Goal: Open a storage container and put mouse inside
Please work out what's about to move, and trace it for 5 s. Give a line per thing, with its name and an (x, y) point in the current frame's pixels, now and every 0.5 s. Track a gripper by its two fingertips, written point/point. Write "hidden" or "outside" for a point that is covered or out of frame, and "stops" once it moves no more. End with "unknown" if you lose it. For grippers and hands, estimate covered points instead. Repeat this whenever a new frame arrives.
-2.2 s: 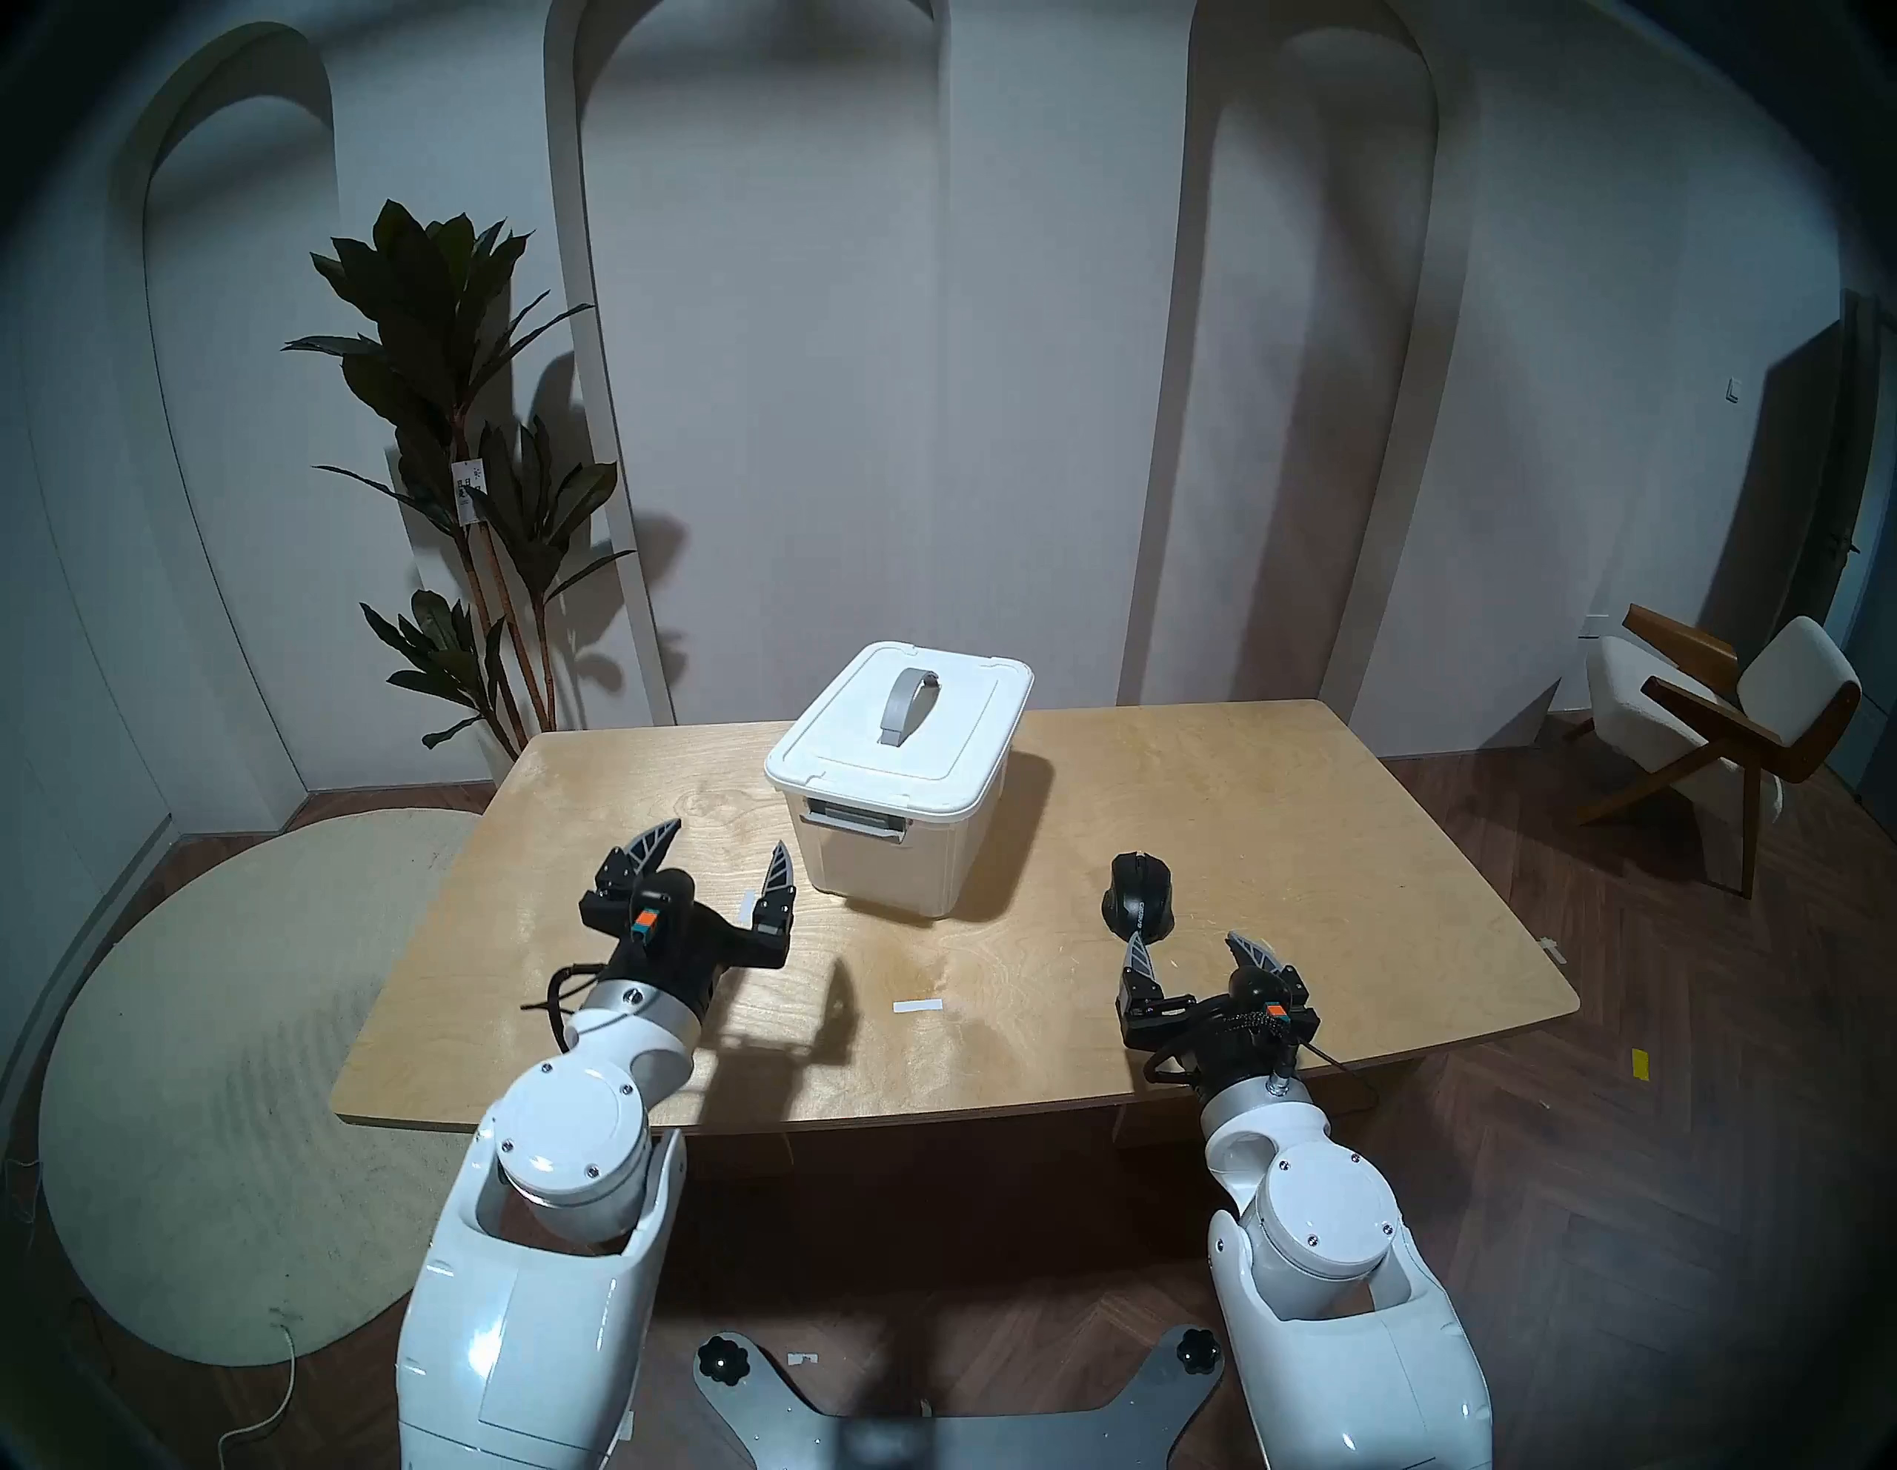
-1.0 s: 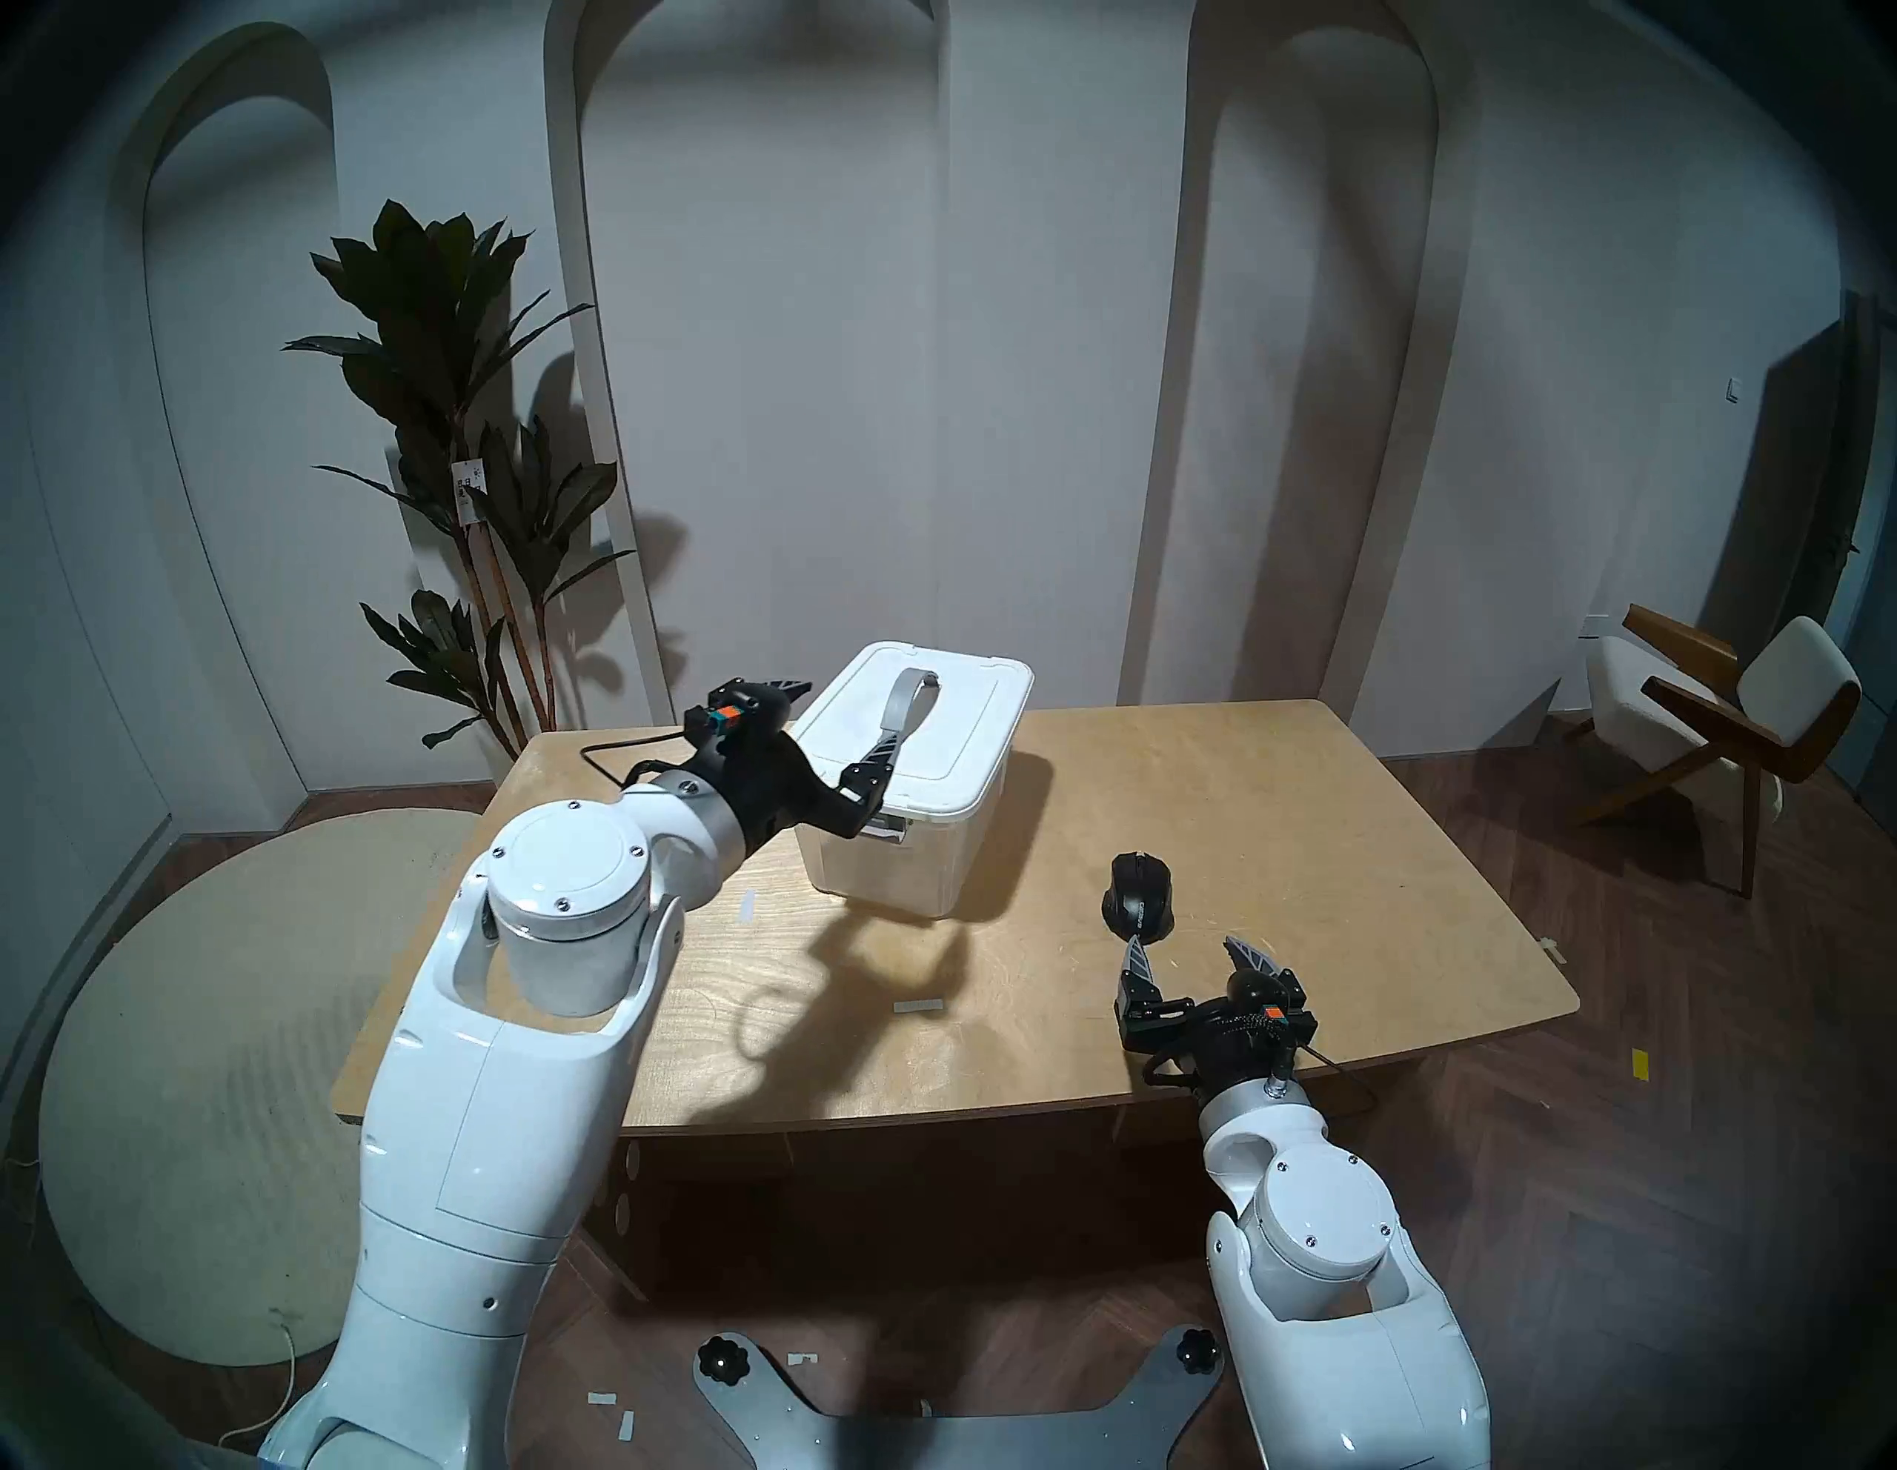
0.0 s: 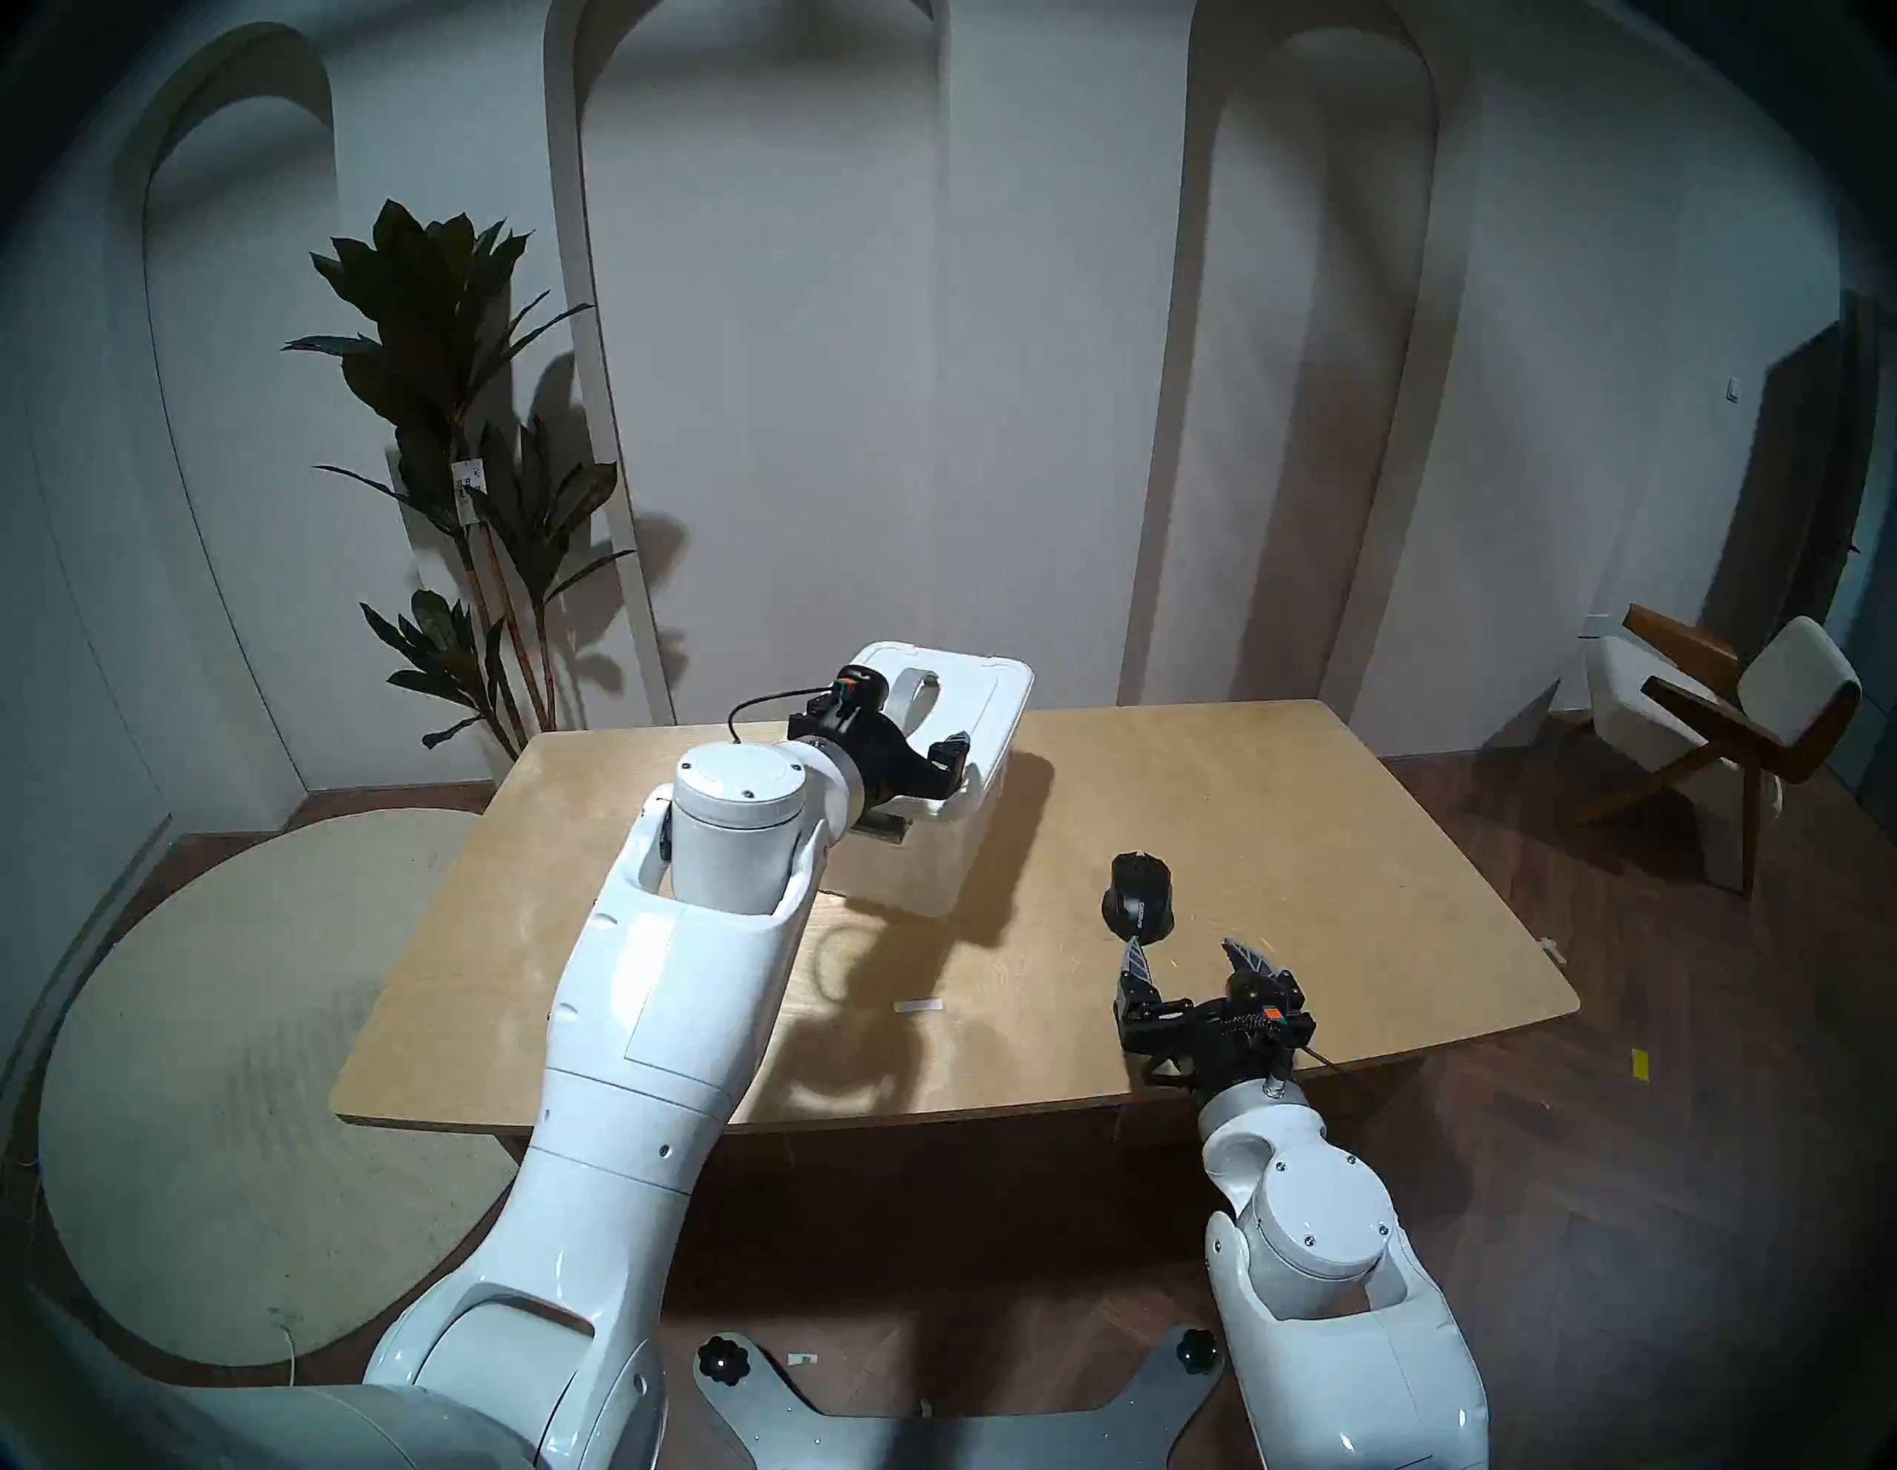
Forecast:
white container lid with grey handle: (901, 726) (901, 726) (903, 724) (915, 699) (891, 611) (736, 564) (615, 666) (634, 751) (654, 836) (658, 853) (658, 853)
robot's left gripper: (874, 707)/(950, 735) (863, 700)/(938, 722) (864, 701)/(937, 717) (911, 689)/(925, 692) (887, 589)/(900, 594) (735, 533)/(750, 540) (616, 666)/(630, 672) (615, 792)/(628, 796) (630, 808)/(642, 811) (571, 746)/(645, 764) (568, 703)/(649, 718)

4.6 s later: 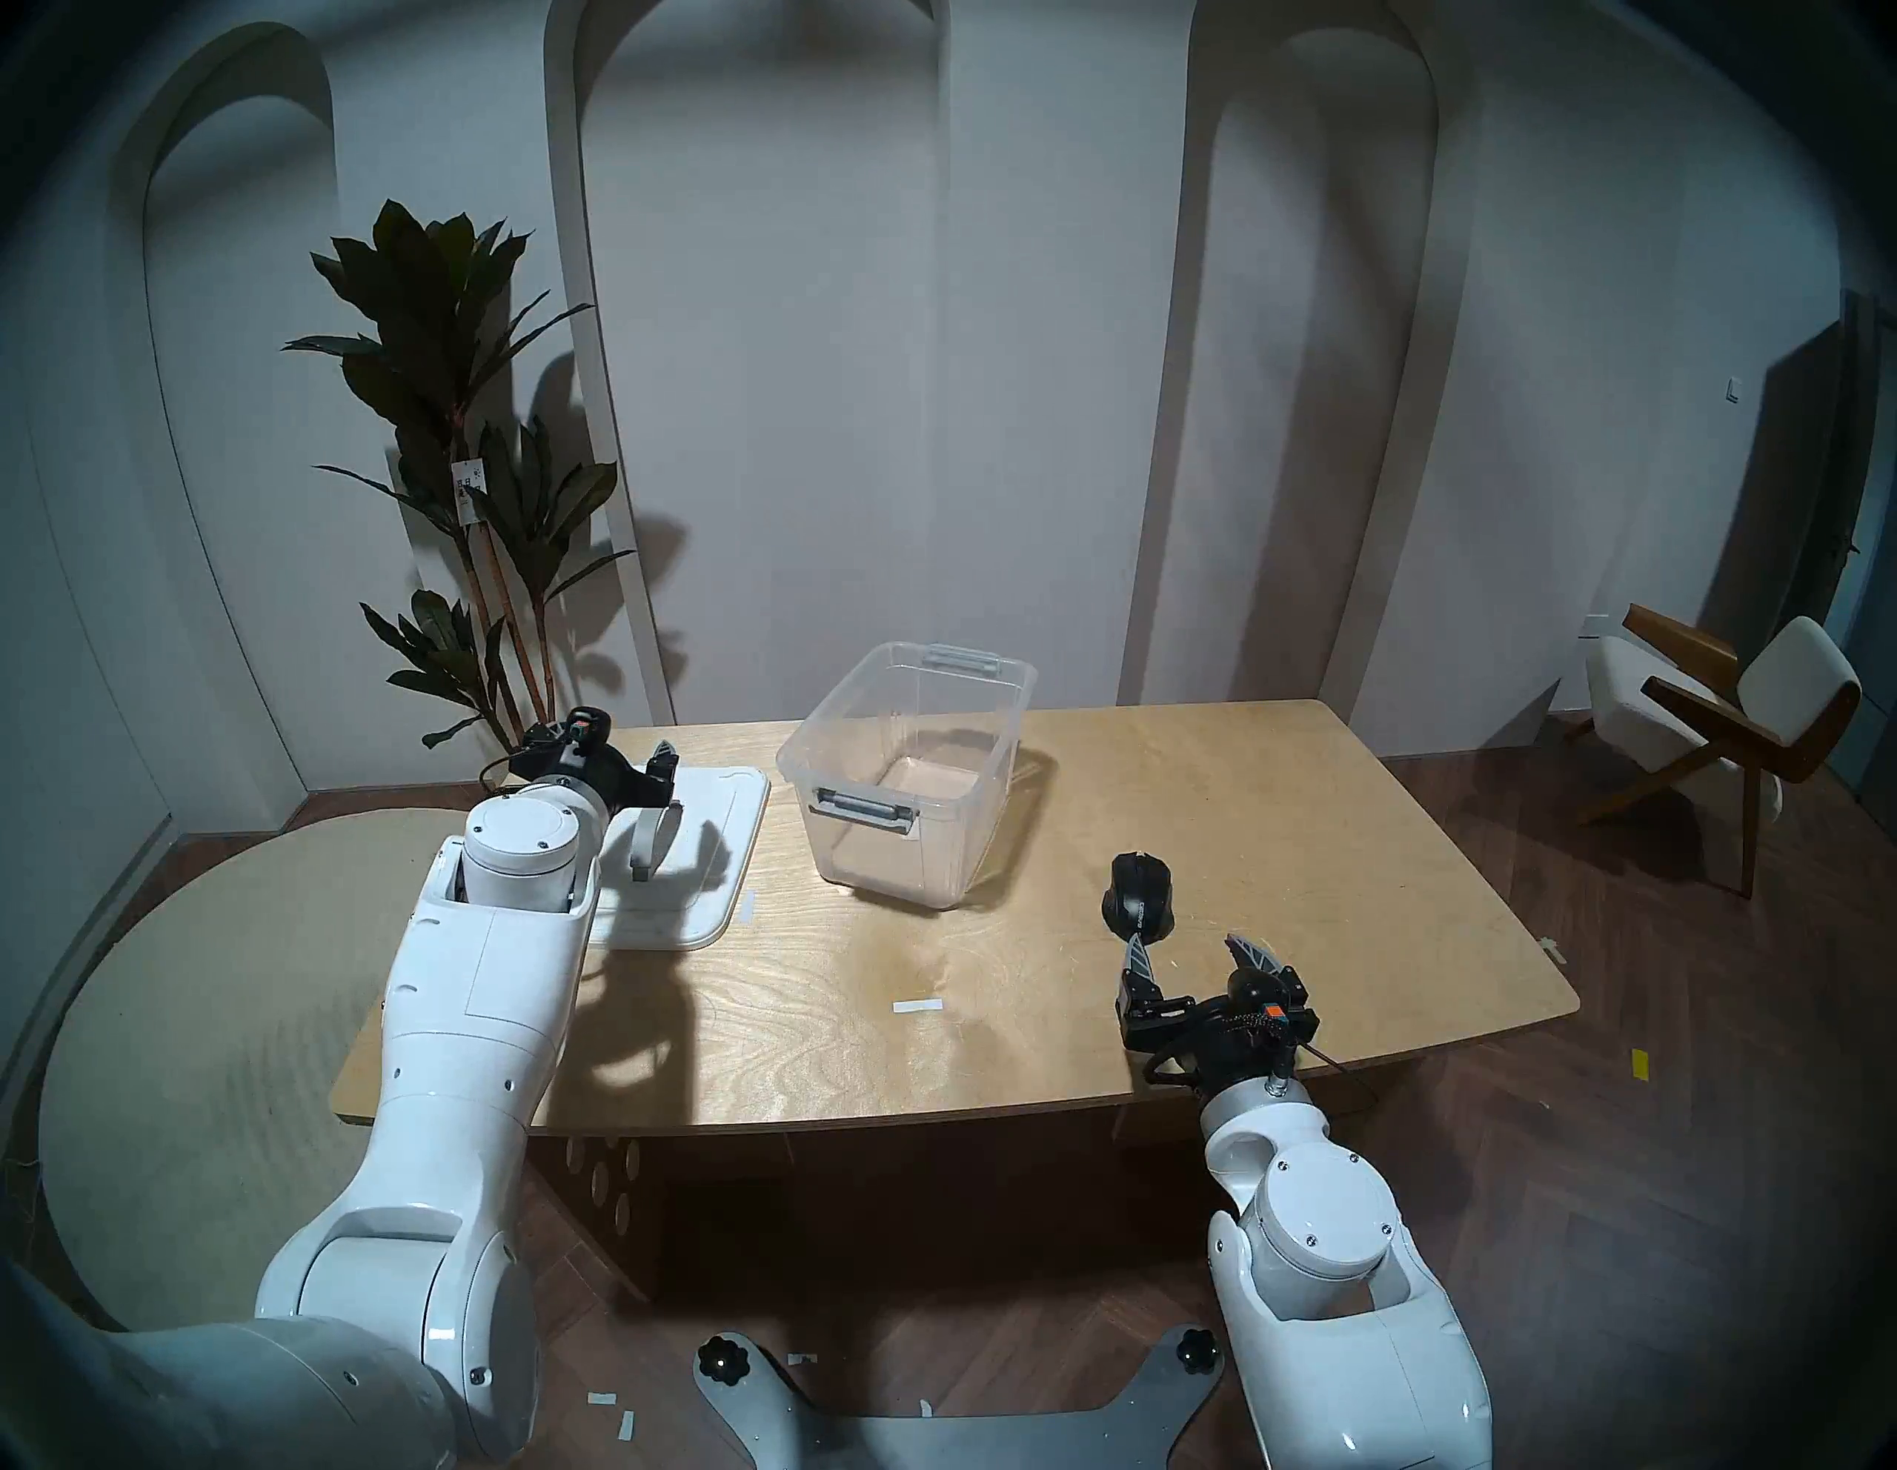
robot's left gripper: (570, 729)/(646, 747) (566, 701)/(649, 714) stops
robot's right gripper: (1215, 933)/(1128, 935) (1196, 969)/(1114, 967) (1189, 975)/(1108, 972) (1154, 921)/(1069, 917) (1178, 924)/(1091, 906) (1168, 920)/(1086, 901) (1157, 914)/(1079, 897) (1163, 937)/(1085, 915) (1150, 926)/(1074, 906) (1139, 932)/(1064, 912) (1161, 918)/(1088, 892)

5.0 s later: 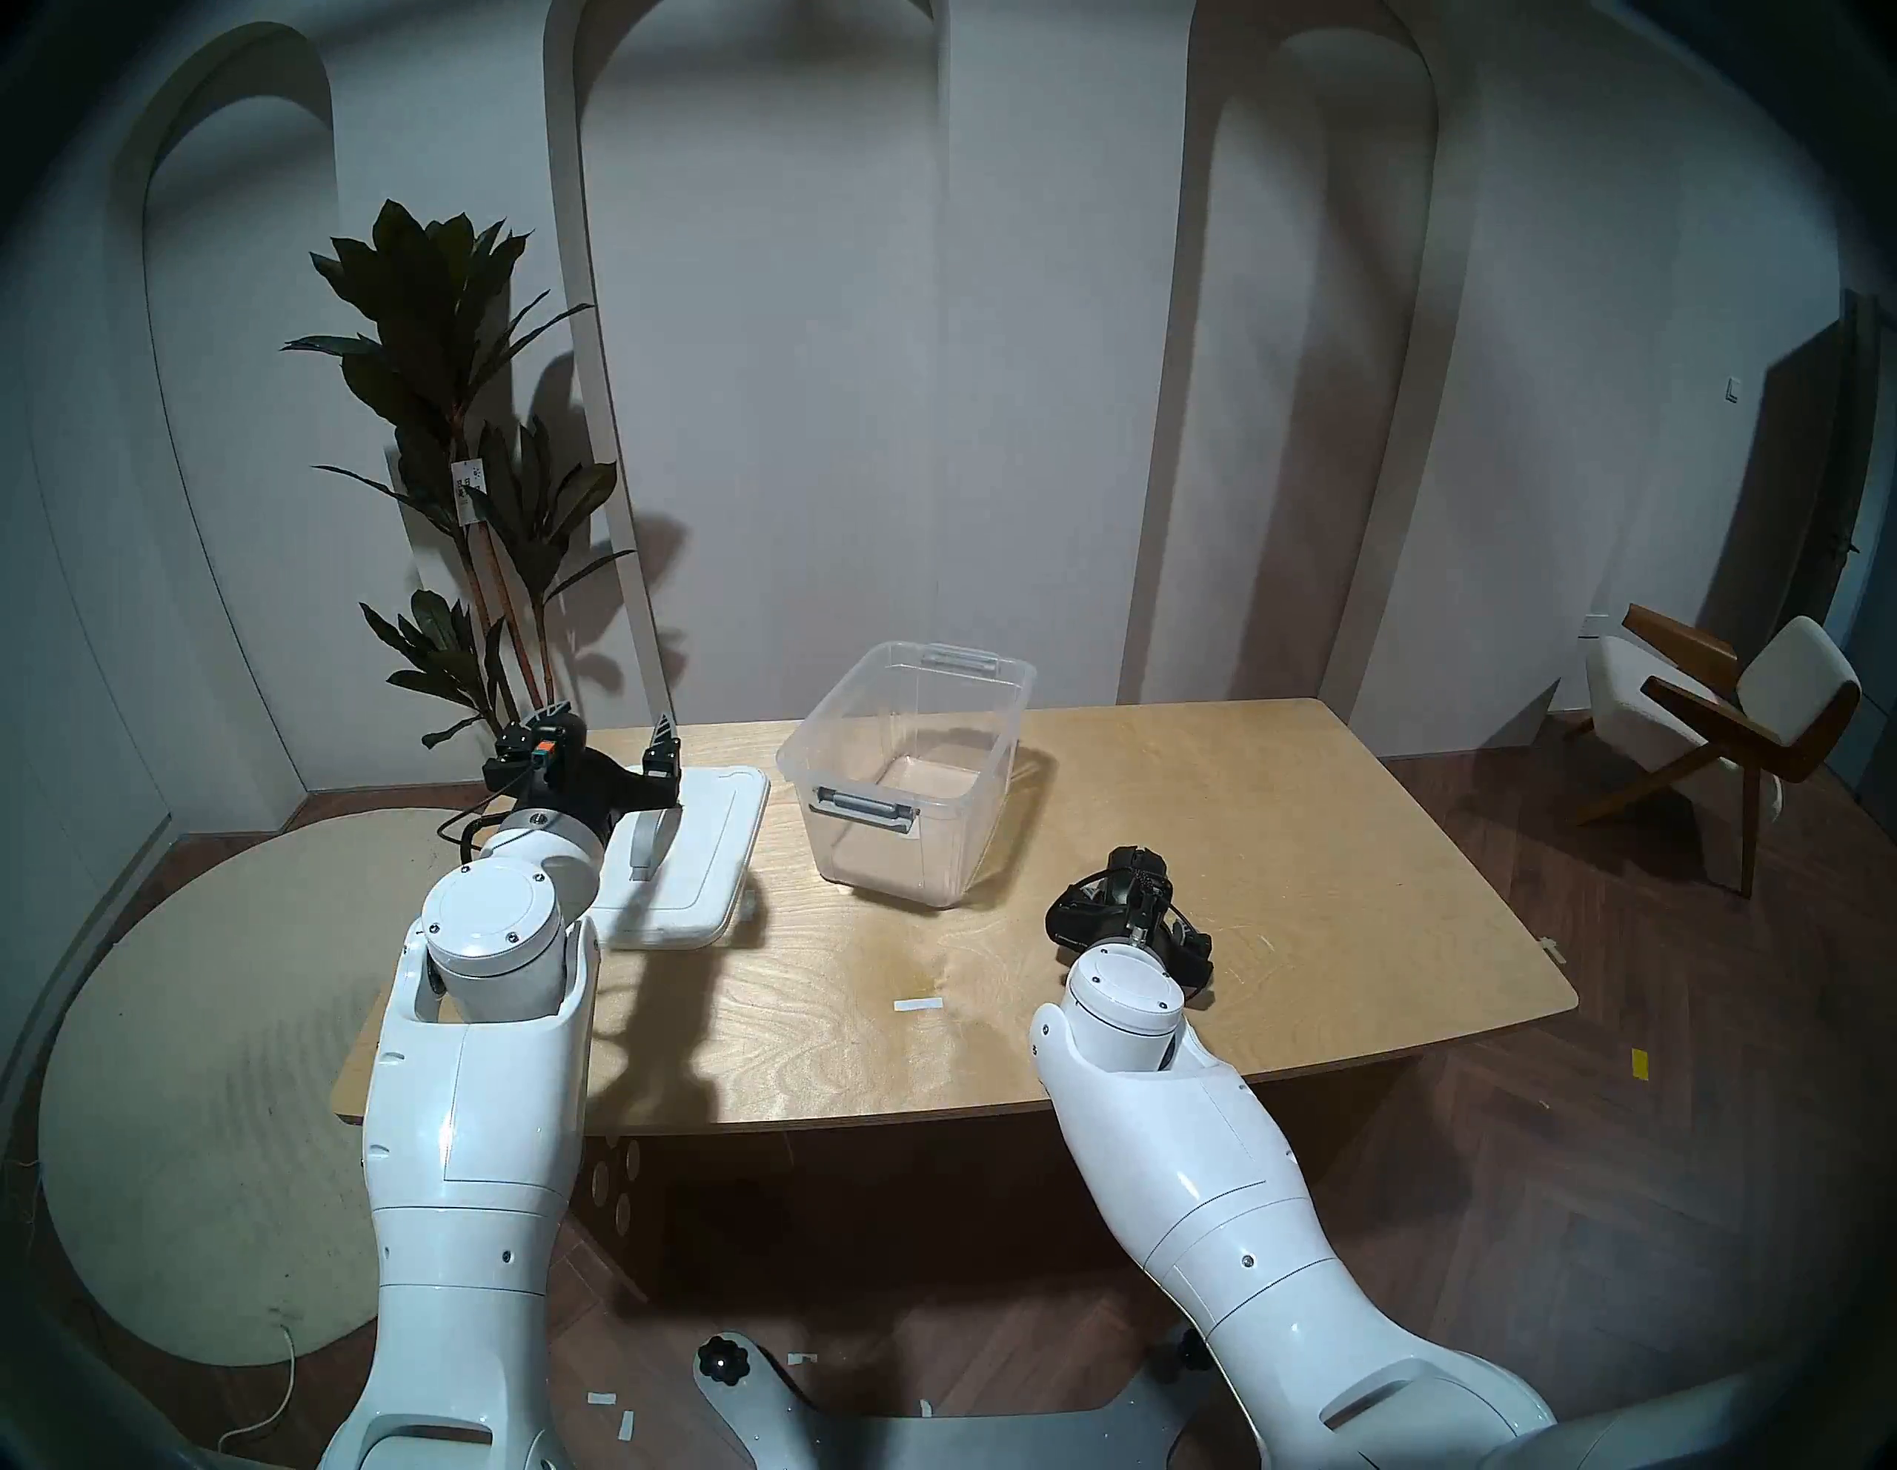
black computer mouse: (1135, 889) (1132, 886) hidden hidden hidden (1159, 836) (1155, 791) (1149, 715) (1106, 667) (1045, 670) (993, 691)
robot's right gripper: (1161, 918)/(1088, 892) (1147, 907)/(1077, 883) (1143, 888)/(1075, 863) (1135, 873)/(1085, 855) (1135, 875)/(1095, 862) (1156, 867)/(1121, 855) (1160, 804)/(1124, 789) (1150, 737)/(1114, 718) (1118, 682)/(1084, 661) (1052, 677)/(1018, 658) (1013, 702)/(981, 685)

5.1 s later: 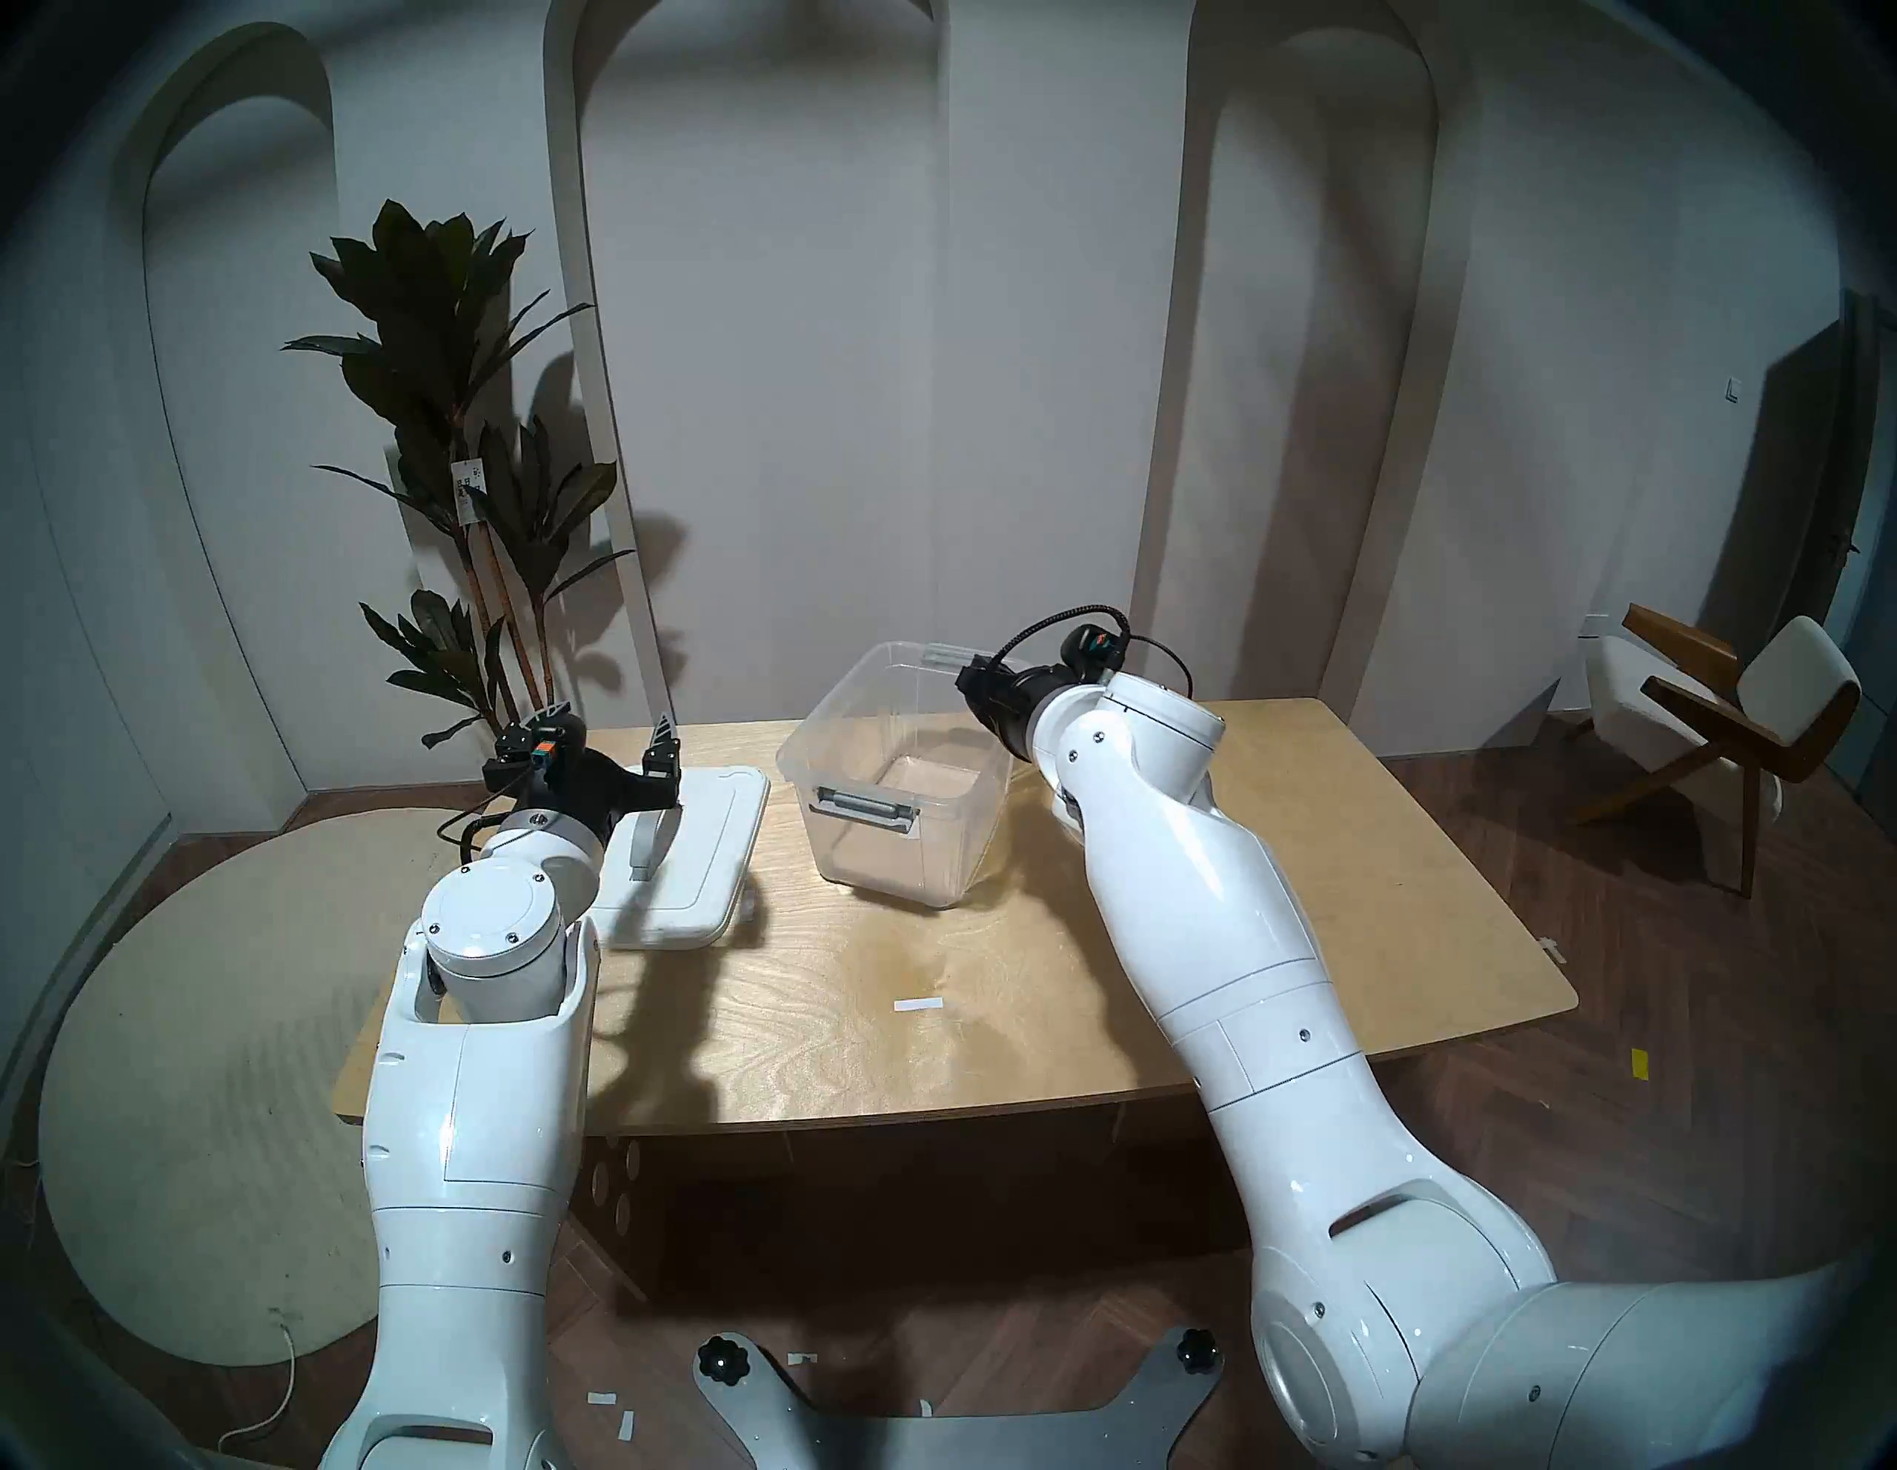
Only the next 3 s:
black computer mouse: (984, 694) (934, 771) (874, 839) stops
robot's right gripper: (1004, 701)/(972, 685) (989, 699)/(918, 673) (1007, 647)/(931, 641) (1040, 576)/(956, 589) (1123, 572)/(1032, 585) (1206, 610)/(1113, 608) (1198, 650)/(1115, 643)

